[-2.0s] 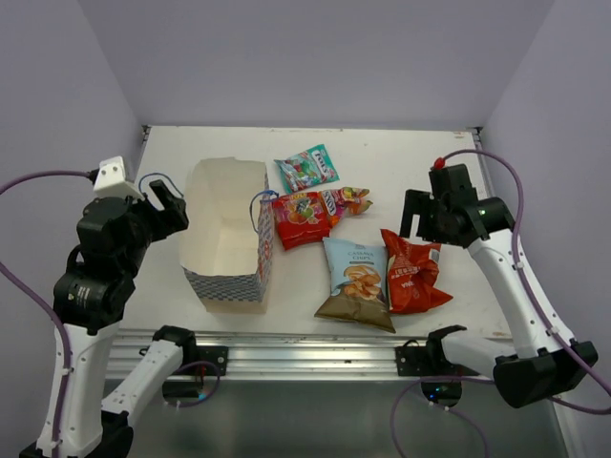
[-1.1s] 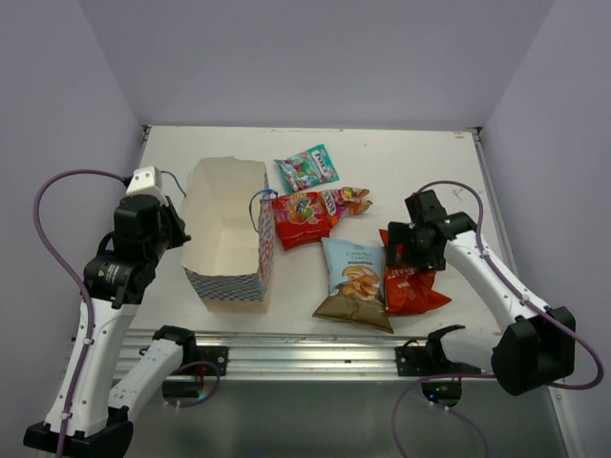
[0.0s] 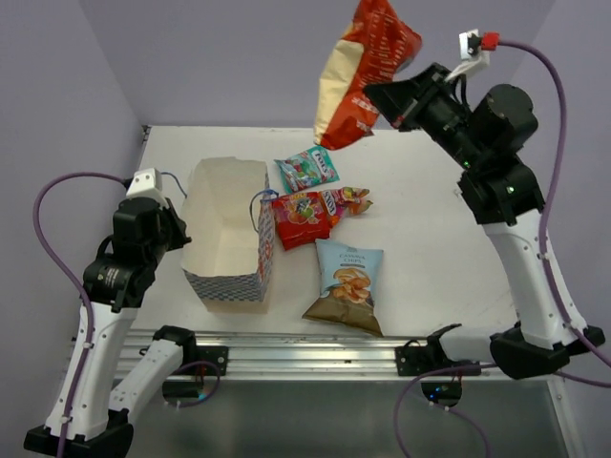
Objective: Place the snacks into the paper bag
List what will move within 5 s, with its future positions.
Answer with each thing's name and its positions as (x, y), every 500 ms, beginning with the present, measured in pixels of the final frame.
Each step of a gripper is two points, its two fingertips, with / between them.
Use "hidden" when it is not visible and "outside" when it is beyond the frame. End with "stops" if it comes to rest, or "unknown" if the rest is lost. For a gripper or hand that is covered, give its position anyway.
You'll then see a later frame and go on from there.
large red chip bag: (364, 71) (211, 165) (221, 236) stops
light blue cassava chips bag: (346, 286) (346, 286) (346, 286) (346, 287) (343, 258) (321, 160) (213, 115) (227, 189) (224, 211) (254, 235) (254, 241)
robot's right gripper: (360, 88)/(361, 88) (209, 174)/(209, 174) (224, 190)/(251, 181) (332, 256)/(366, 247) (354, 285)/(355, 285) (333, 150)/(335, 150) (216, 148)/(218, 148) (238, 197)/(240, 196) (221, 199)/(252, 180) (303, 148)/(336, 143) (305, 210)/(320, 207)

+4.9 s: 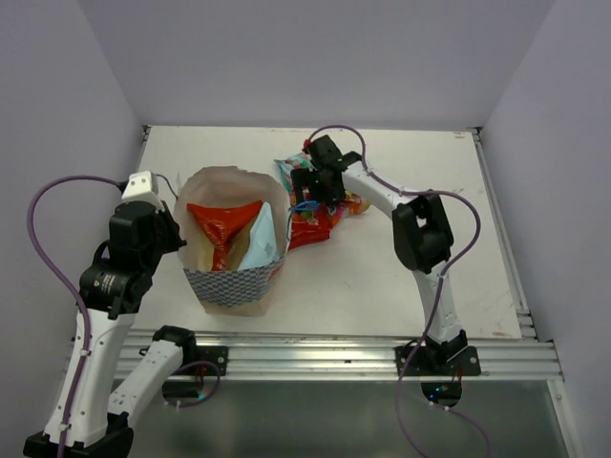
light blue cassava chips bag: (255, 240) (253, 242) (252, 246) (251, 252) stops
red candy bag: (303, 219) (314, 214) (267, 203) (223, 231) (210, 250) (208, 246) (203, 254) (204, 261) stops
orange Fox's candy bag: (344, 205) (344, 205) (344, 205) (344, 205) (344, 205) (344, 205) (348, 209) (326, 147) (249, 216) (216, 255) (215, 259)
robot's left gripper: (176, 225)/(176, 225) (174, 228)/(174, 228) (176, 231)/(176, 231) (176, 233)/(176, 233) (175, 234)/(175, 234) (176, 233)/(176, 233) (172, 235)/(172, 235) stops
robot's right gripper: (299, 209)/(326, 204) (314, 202)/(315, 202) (258, 131)/(259, 131) (228, 228)/(229, 228) (206, 241)/(232, 212) (328, 146)/(360, 140) (343, 202)/(352, 200) (321, 137)/(325, 136) (227, 183)/(230, 180) (205, 243)/(230, 219) (311, 122)/(342, 120)

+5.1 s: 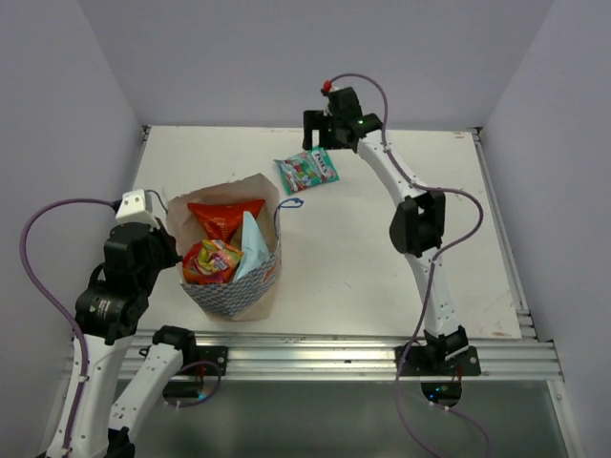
checkered paper bag: (225, 246) (226, 246) (227, 246) (229, 246) (229, 246) (229, 247) (230, 248) (233, 249) (254, 243) (279, 245) (289, 251)
large red chip bag: (222, 236) (223, 236) (224, 236) (224, 236) (224, 237) (224, 237) (224, 237) (225, 238) (246, 232) (274, 232) (285, 237)
light blue cassava chips bag: (249, 250) (250, 249) (252, 249) (253, 250) (253, 250) (254, 252) (254, 252) (256, 252) (278, 245) (304, 248) (315, 253)
red candy bag: (206, 264) (207, 264) (208, 264) (210, 266) (211, 266) (212, 267) (212, 267) (215, 267) (237, 269) (259, 264) (269, 267)
orange Fox's candy bag: (215, 259) (216, 258) (218, 258) (218, 260) (219, 261) (219, 264) (220, 265) (222, 266) (243, 265) (269, 262) (281, 266)
teal Fox's candy bag: (306, 169) (304, 168) (305, 166) (252, 132) (217, 182) (220, 218) (222, 229) (223, 231) (242, 229) (271, 227) (281, 231)
robot's left gripper: (174, 238)/(174, 238) (177, 236)/(177, 236) (177, 237)/(177, 237) (181, 239)/(181, 239) (183, 239)/(183, 239) (182, 240)/(182, 240) (183, 240)/(183, 240) (186, 243)/(186, 243) (196, 243)/(196, 243) (217, 239)/(217, 239) (226, 232)/(236, 233)
robot's right gripper: (304, 147)/(332, 146) (294, 161)/(320, 160) (310, 175)/(311, 175) (269, 136)/(271, 135) (226, 228)/(237, 215) (238, 184)/(273, 158) (265, 209)/(296, 186) (280, 222)/(280, 222) (301, 207)/(302, 207) (342, 213)/(342, 213) (335, 223)/(350, 216)

